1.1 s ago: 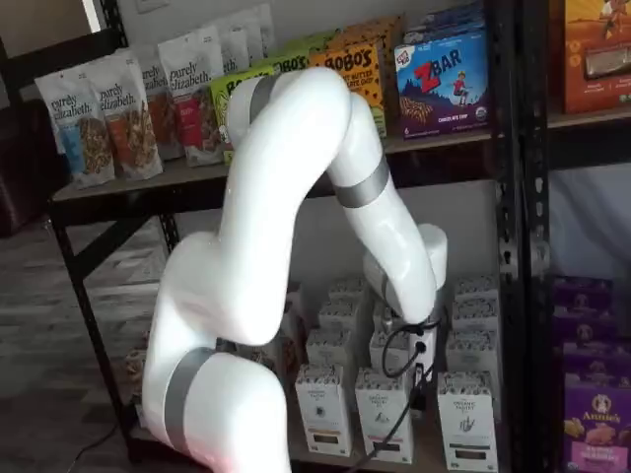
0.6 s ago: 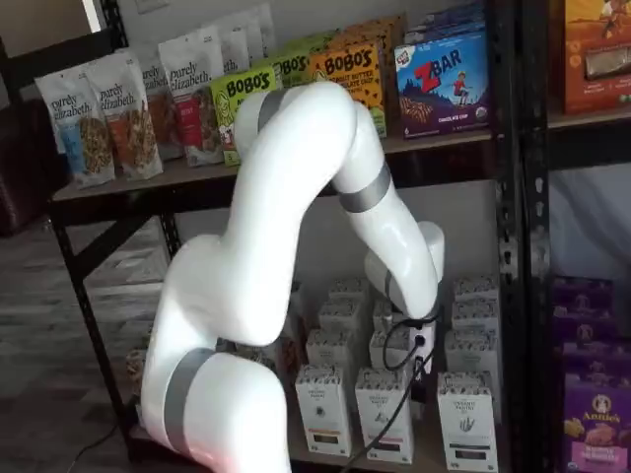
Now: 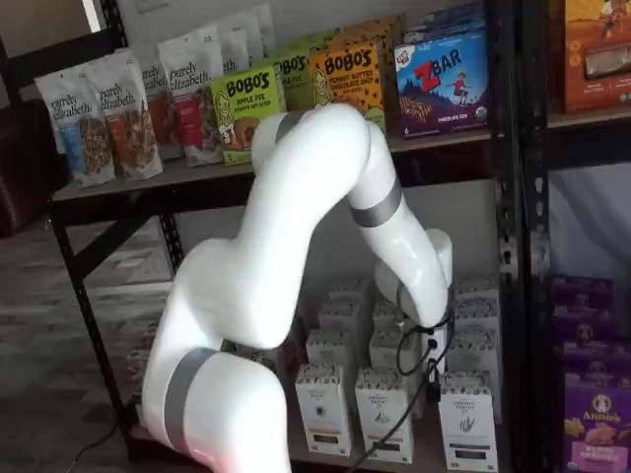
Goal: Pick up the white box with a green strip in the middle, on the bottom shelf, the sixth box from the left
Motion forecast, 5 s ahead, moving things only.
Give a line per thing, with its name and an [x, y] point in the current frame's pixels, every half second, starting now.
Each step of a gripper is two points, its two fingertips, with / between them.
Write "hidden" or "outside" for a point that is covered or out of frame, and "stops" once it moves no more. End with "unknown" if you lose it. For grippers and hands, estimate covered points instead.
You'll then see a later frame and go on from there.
white box with green strip: [467, 421] [467, 421] [467, 421] [467, 421] [467, 421] [467, 421] [467, 421] [465, 421] [455, 437] [438, 439] [426, 437]
gripper: [433, 395]/[435, 359] [440, 398]/[441, 363] [454, 401]/[454, 368] [457, 407]/[457, 376] [458, 406]/[458, 376] [461, 404]/[461, 378] [461, 401]/[461, 378] [458, 401]/[458, 382] [448, 415]/[448, 395] [431, 416]/[432, 395] [418, 413]/[420, 390]

